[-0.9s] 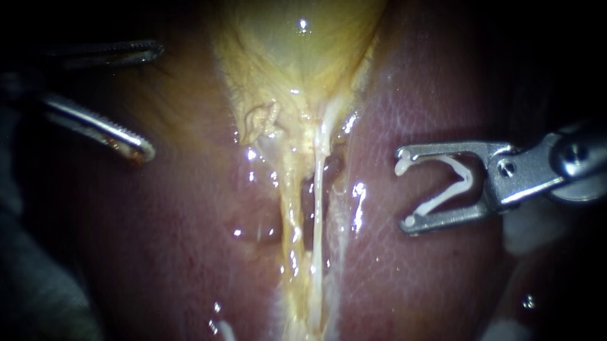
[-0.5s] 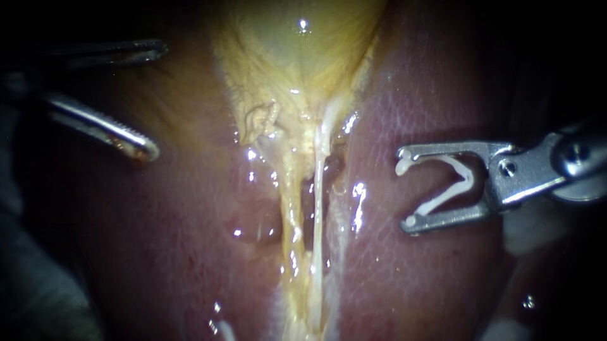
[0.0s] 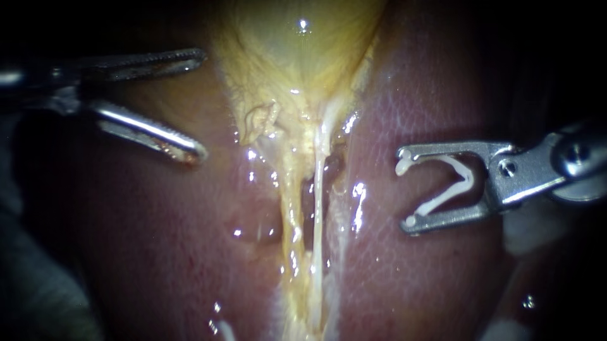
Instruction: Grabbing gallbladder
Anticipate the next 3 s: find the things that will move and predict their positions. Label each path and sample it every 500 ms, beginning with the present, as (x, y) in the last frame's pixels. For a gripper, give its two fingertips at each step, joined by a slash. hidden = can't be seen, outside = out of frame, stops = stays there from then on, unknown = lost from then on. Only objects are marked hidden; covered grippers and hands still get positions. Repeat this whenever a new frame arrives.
left gripper: (205, 56)/(204, 156) (241, 82)/(241, 169) (267, 103)/(268, 167) (273, 110)/(273, 152) (273, 113)/(272, 144) (274, 120)/(272, 135) (260, 102)/(258, 114)

